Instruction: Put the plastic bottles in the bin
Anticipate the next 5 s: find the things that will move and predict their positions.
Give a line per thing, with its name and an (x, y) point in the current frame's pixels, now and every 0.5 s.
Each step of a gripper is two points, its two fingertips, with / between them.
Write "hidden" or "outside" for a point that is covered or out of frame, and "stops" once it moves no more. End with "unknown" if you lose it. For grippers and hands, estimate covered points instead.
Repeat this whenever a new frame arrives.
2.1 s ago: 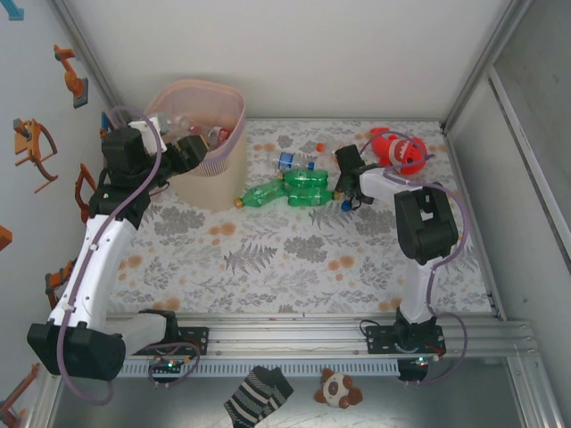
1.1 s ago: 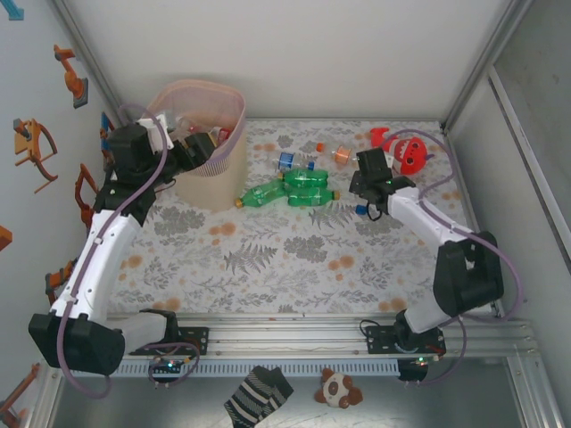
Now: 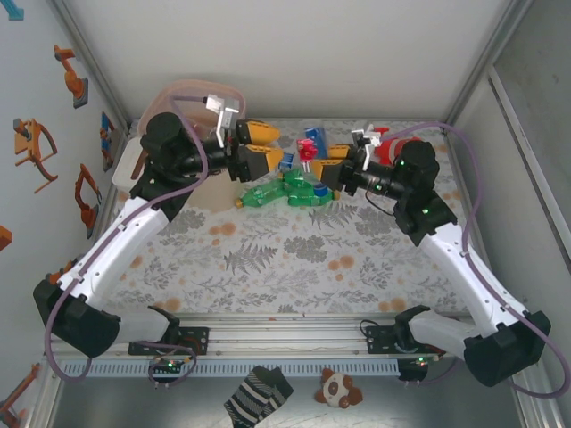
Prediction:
clear bottle with blue cap and red flower label: (313, 157) (301, 149) (295, 152) (291, 147) (265, 128) (217, 99) (191, 99) (181, 112) (175, 119) (170, 123) (170, 124)
robot's left gripper: (279, 135)/(281, 157) (295, 150)/(290, 176) (296, 154)/(292, 171) (293, 155)/(292, 170) (258, 120)/(267, 132) (204, 92)/(218, 97) (192, 99)/(206, 104) (182, 107)/(194, 114) (171, 115)/(183, 122) (167, 124)/(181, 130) (168, 121)/(189, 130)
robot's right gripper: (313, 163)/(319, 155) (302, 162)/(304, 148) (298, 165)/(299, 152) (300, 171)/(305, 150) (312, 174)/(321, 152) (312, 175)/(323, 155) (313, 175)/(325, 155) (314, 177)/(326, 157) stops

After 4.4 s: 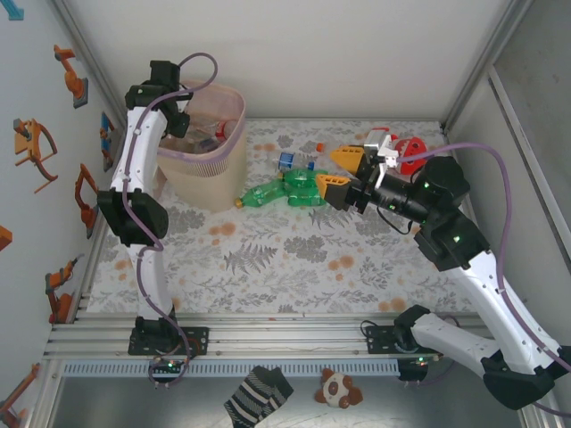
robot's left gripper: (167, 124)/(180, 130) (167, 122)/(188, 131) (170, 113)/(194, 122) (178, 108)/(191, 112) (185, 109)/(194, 112) (187, 123)/(194, 125) (182, 111)/(191, 112) (190, 123)/(199, 124) (193, 138)/(202, 140) (193, 144)/(203, 145) (197, 146)/(206, 148)
robot's right gripper: (318, 177)/(330, 156) (317, 177)/(330, 156) (317, 177)/(330, 156) (318, 177)/(330, 156) (318, 177)/(330, 157) (315, 177)/(327, 157) (318, 167)/(334, 151) (318, 163)/(339, 155) (308, 181)/(324, 169) (303, 200)/(308, 183) (303, 206)/(305, 188)

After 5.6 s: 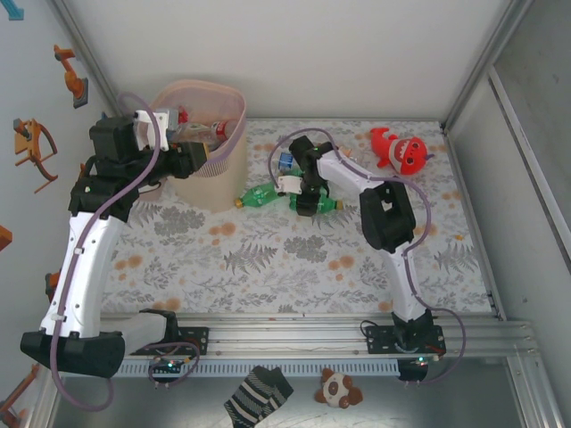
green bottle with yellow cap: (315, 203) (315, 207) (314, 205) (308, 193) (301, 176) (299, 173) (299, 178) (302, 182) stops
robot's left gripper: (198, 147)/(207, 148) (199, 151)/(208, 152) (207, 148)/(216, 150) (228, 140)/(238, 146) (264, 148)/(277, 152) (282, 154)/(294, 171) (279, 162)/(284, 199) (297, 168)/(300, 205) (300, 166)/(302, 209) stops
robot's right gripper: (302, 212)/(304, 195) (305, 217)/(306, 202) (300, 212)/(303, 197) (288, 202)/(291, 185) (294, 184)/(301, 163) (287, 181)/(294, 158) (289, 199)/(289, 174) (291, 205)/(290, 180) stops

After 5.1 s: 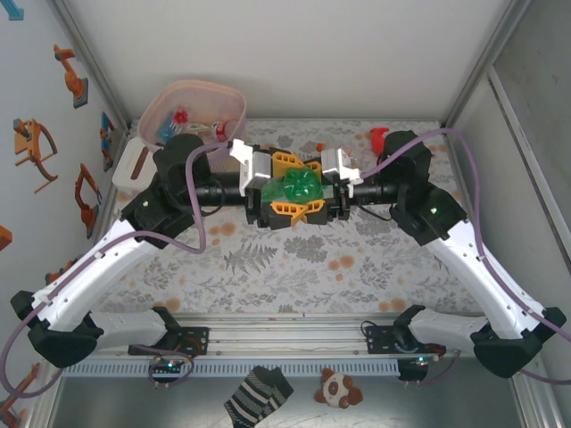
green bottle with yellow cap: (302, 185) (302, 185) (287, 169) (230, 118) (200, 109) (201, 122) (204, 134) (206, 140) (203, 143) stops
robot's left gripper: (305, 172)/(305, 210) (305, 173)/(306, 204) (296, 160)/(302, 187) (219, 94)/(239, 111) (177, 83)/(197, 89) (190, 105)/(207, 108) (200, 130)/(215, 132) (201, 129)/(217, 132) (190, 122)/(211, 126) (202, 127)/(205, 127) (213, 136)/(213, 136)
robot's right gripper: (291, 207)/(290, 182) (292, 209)/(291, 182) (300, 202)/(306, 171) (308, 207)/(314, 177) (308, 209)/(315, 179) stops

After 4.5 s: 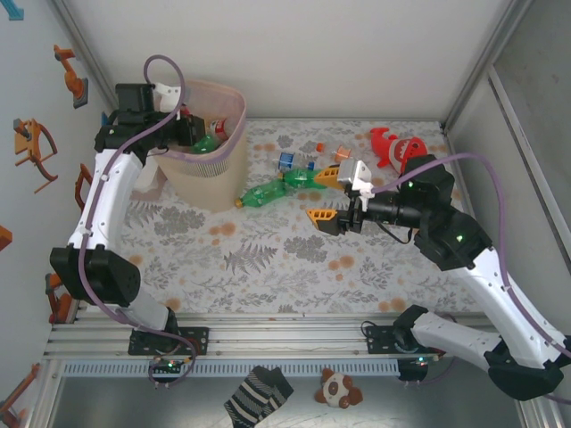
green bottle with yellow cap: (203, 144) (203, 146) (203, 149) (202, 152) stops
robot's left gripper: (202, 127)/(205, 127) (213, 136)/(213, 136) (216, 136)/(216, 136) (213, 141)/(213, 141) (207, 150)/(207, 150) (198, 145)/(204, 146) (202, 150)/(209, 151) (201, 152)/(208, 154) (201, 153)/(208, 155) stops
robot's right gripper: (307, 211)/(315, 182) (307, 210)/(315, 182) (306, 210)/(314, 182) (305, 210)/(313, 182) (305, 210)/(313, 182) (304, 190)/(319, 168) (313, 169)/(331, 159) (331, 156)/(348, 148) (340, 165)/(357, 151) (342, 166)/(356, 152) (343, 170)/(354, 160)

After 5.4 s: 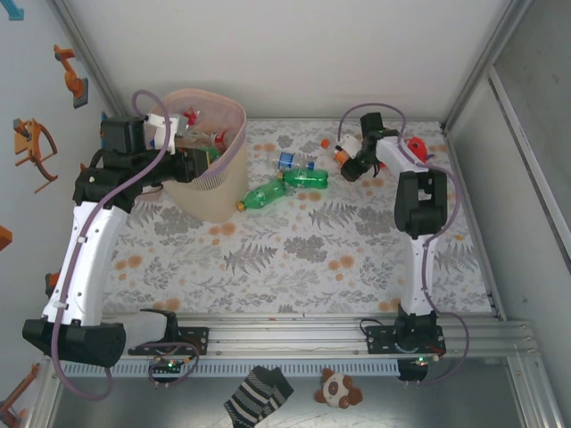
clear bottle with orange cap and label: (341, 156) (335, 138) (312, 138) (285, 167) (265, 193) (264, 198) (263, 197) (265, 196) (267, 196) (265, 188) (258, 171)
robot's left gripper: (201, 156)/(208, 157) (204, 153)/(211, 155) (207, 147)/(215, 151) (219, 147)/(229, 155) (253, 169)/(260, 186) (267, 183)/(270, 198) (273, 188)/(276, 204) (274, 189)/(276, 202) (279, 192)/(281, 204) (277, 186)/(279, 198) (264, 165)/(270, 176)
robot's right gripper: (346, 174)/(357, 163) (350, 148)/(358, 129) (332, 141)/(332, 120) (305, 153)/(295, 139) (281, 171)/(269, 163) (276, 176)/(265, 169) (276, 176)/(264, 168) (277, 175)/(265, 168) (285, 179)/(273, 171) (302, 186)/(285, 171) (316, 201)/(308, 173)

